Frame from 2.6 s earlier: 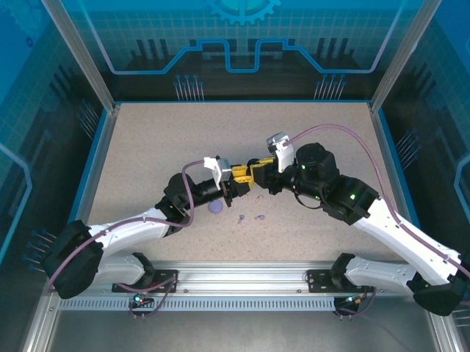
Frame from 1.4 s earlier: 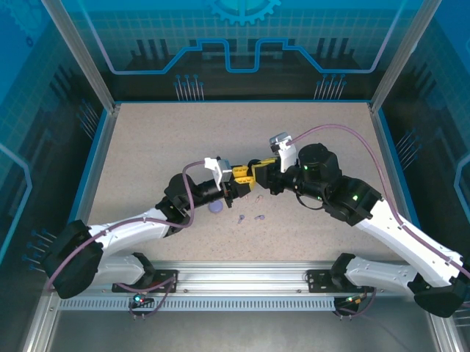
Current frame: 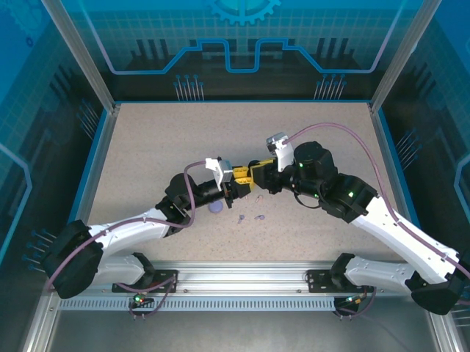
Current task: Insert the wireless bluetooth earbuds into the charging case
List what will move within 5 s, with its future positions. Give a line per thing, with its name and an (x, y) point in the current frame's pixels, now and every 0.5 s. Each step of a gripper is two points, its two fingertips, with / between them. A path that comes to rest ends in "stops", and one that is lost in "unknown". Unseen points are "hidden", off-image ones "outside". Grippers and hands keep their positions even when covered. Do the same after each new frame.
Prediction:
robot's right gripper: (252, 169)/(257, 166) (253, 168)/(258, 166) (254, 166)/(259, 163) (253, 166)/(258, 163) (253, 167)/(258, 165) (253, 168)/(257, 166) (253, 169)/(257, 167) (257, 170)/(262, 167) (255, 171)/(259, 168) (252, 172)/(262, 167) (266, 167)/(285, 155)

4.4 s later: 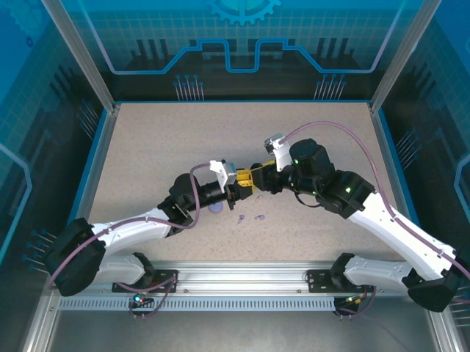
black charging case: (258, 172) (258, 172) (257, 170) (256, 172) (256, 175) (255, 177) (255, 178) (256, 180) (256, 180) (259, 199) (263, 218)
purple earbud: (260, 217) (260, 217) (260, 217) (260, 217) (260, 217) (260, 217) (260, 217) (260, 217) (260, 217) (256, 222) (251, 227)
robot's left gripper: (256, 176)/(258, 180) (256, 175)/(258, 180) (255, 174)/(257, 178) (255, 175)/(257, 179) (255, 176)/(257, 181) (254, 177)/(255, 182) (254, 180)/(256, 184) (255, 180)/(256, 185) (255, 180)/(256, 186) (231, 165)/(246, 192) (218, 162)/(238, 188)
robot's right gripper: (252, 172)/(261, 168) (267, 163)/(287, 152) (248, 177)/(260, 167) (253, 176)/(261, 167) (262, 183)/(273, 165) (262, 193)/(264, 173) (257, 188)/(258, 177) (260, 191)/(260, 176) (260, 185)/(260, 177) (269, 183)/(273, 177) (272, 201)/(276, 198)

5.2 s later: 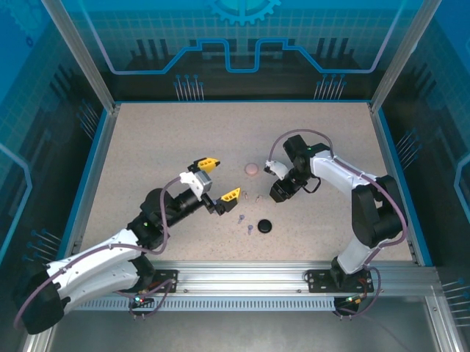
pink charging case: (251, 169) hidden hidden hidden (251, 169) hidden hidden (269, 185) (267, 188) hidden hidden
robot's left gripper: (220, 163)/(239, 188) (216, 160)/(238, 182) (207, 159)/(232, 176) (204, 159)/(229, 176) (204, 159)/(229, 176) (203, 160)/(228, 176) (191, 154)/(212, 157) (227, 163)/(239, 164) (254, 181)/(264, 184) (262, 188)/(269, 191) (265, 189)/(270, 191)
robot's right gripper: (273, 199)/(277, 196) (273, 195)/(281, 189) (254, 177)/(270, 167) (244, 177)/(260, 165) (245, 175)/(258, 166) (249, 177)/(258, 171) (261, 174)/(270, 166) (267, 190)/(274, 177) (265, 192)/(271, 178) stops

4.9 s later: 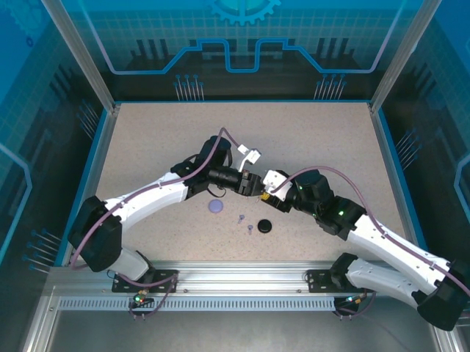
pink charging case: hidden hidden hidden (250, 179) (250, 179) (249, 177) (249, 176) (245, 178) (240, 179) (235, 179) (231, 180)
robot's left gripper: (265, 189)/(270, 191) (266, 189)/(269, 190) (262, 178)/(264, 181) (250, 183)/(252, 187) (250, 179)/(251, 184) (249, 179)/(251, 184) (249, 179)/(251, 184) (246, 181)/(248, 185) (237, 180)/(239, 185) (233, 182)/(235, 187) (231, 183)/(233, 188)
robot's right gripper: (263, 191)/(270, 178) (261, 192)/(270, 177) (268, 187)/(286, 161) (269, 181)/(281, 162) (258, 185)/(266, 169) (255, 178)/(264, 163) (253, 169)/(263, 155) (266, 156)/(280, 147) (269, 178)/(281, 178) (255, 191)/(266, 190) (256, 196)/(265, 195)

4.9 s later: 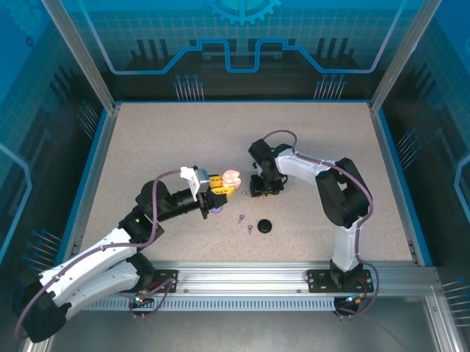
pink charging case: (231, 180) (231, 180) (231, 180) (231, 180) (231, 180) (233, 179) (237, 179) (242, 178) (246, 176) stops
robot's left gripper: (231, 183)/(234, 188) (231, 183)/(233, 188) (231, 183)/(233, 188) (231, 184)/(233, 188) (231, 184)/(233, 188) (231, 183)/(233, 188) (234, 186)/(237, 190) (241, 182)/(244, 186) (246, 178)/(249, 182) stops
robot's right gripper: (256, 196)/(266, 195) (255, 197)/(263, 196) (258, 199)/(265, 198) (257, 197)/(264, 196) (257, 198)/(264, 196) (259, 198)/(264, 197) (264, 187)/(269, 186) (271, 166)/(276, 166) (263, 166)/(267, 166) (255, 168)/(259, 167) (251, 169)/(256, 168)

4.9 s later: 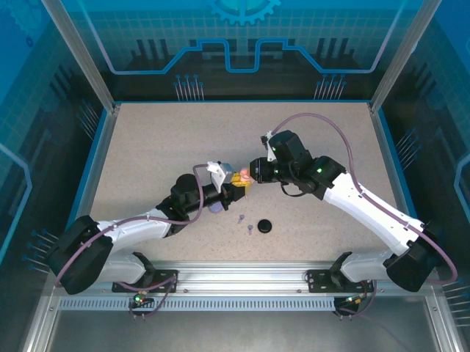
pink charging case: (247, 175) (247, 175) (247, 175) (247, 175) (244, 172) (228, 167) (224, 169) (220, 172) (216, 174) stops
pink earbud: hidden hidden hidden hidden (248, 175) (232, 169) (228, 171) (224, 173) (220, 175) stops
robot's left gripper: (247, 179)/(249, 183) (247, 179)/(249, 183) (247, 179)/(249, 183) (247, 179)/(249, 182) (244, 175)/(246, 179) (228, 171)/(231, 175) (217, 174)/(221, 179) stops
robot's right gripper: (252, 169)/(256, 169) (252, 168)/(257, 168) (250, 171)/(255, 171) (247, 172)/(255, 172) (262, 164)/(275, 162) (262, 184)/(274, 183) (240, 189)/(252, 186) (239, 194)/(250, 191) (240, 194)/(248, 192) stops

